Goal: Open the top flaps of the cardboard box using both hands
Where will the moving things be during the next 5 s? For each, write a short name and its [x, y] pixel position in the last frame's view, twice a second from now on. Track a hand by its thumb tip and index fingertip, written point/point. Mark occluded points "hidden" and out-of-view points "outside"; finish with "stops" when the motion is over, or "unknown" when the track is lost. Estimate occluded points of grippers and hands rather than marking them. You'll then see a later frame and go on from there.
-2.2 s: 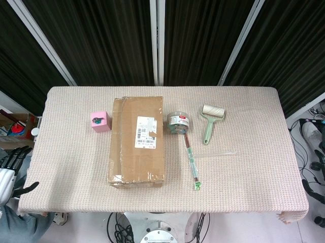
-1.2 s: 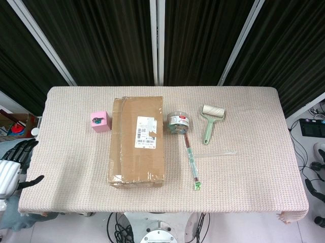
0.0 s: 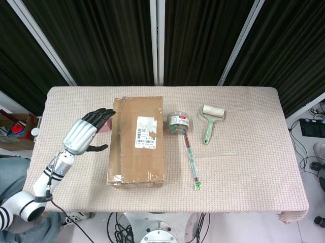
brown cardboard box: [136, 142] [136, 142] [136, 141] [137, 140] [141, 139] [145, 140] [148, 142] stops
left robot hand: [108, 146]/[115, 112] [115, 145]/[123, 111] [122, 145]/[131, 110] [130, 143]/[141, 107] [157, 135]/[166, 96] [173, 127]/[180, 88] [146, 124]/[150, 86] [57, 143]/[48, 105] [25, 169]/[10, 130] outside outside
right robot hand: [320, 177]/[324, 152] [322, 177]/[324, 152] [322, 177]/[324, 152] outside outside outside outside [262, 150]/[269, 114] [189, 126]/[175, 90] [154, 135]/[134, 102] [153, 135]/[134, 106]

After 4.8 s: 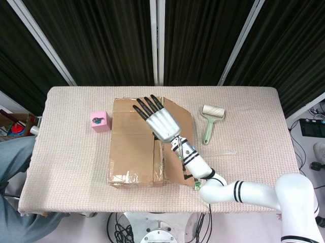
brown cardboard box: [148, 142] [148, 142] [146, 141] [145, 141] [137, 143] [137, 144] stops
right robot hand: [152, 135]/[133, 106] [153, 135]/[135, 107] [139, 135]/[118, 106] [110, 138]/[83, 110] [81, 149]/[47, 120] [103, 132]/[81, 102] [140, 132]/[129, 110] [148, 136]/[134, 122] [146, 142]/[131, 130] [143, 146]/[123, 133] [143, 171]/[115, 157]

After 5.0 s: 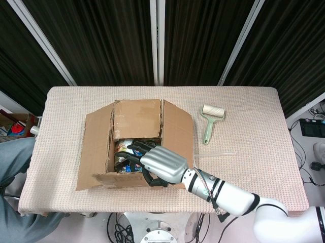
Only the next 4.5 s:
left robot hand: outside outside outside [108, 147]/[108, 109] [138, 143]/[148, 110] [140, 138]/[153, 109] [137, 130]/[151, 101] [128, 102]/[136, 72] [123, 77]/[132, 46] [120, 76]/[121, 43]
right robot hand: [143, 170]/[115, 154] [155, 182]/[124, 169] [198, 158]/[177, 136] [270, 134]/[272, 100] [310, 140]/[322, 107] [318, 140]/[324, 109] [318, 138]/[324, 108] [317, 135]/[324, 106] [322, 134]/[324, 106] [323, 133]/[324, 106]

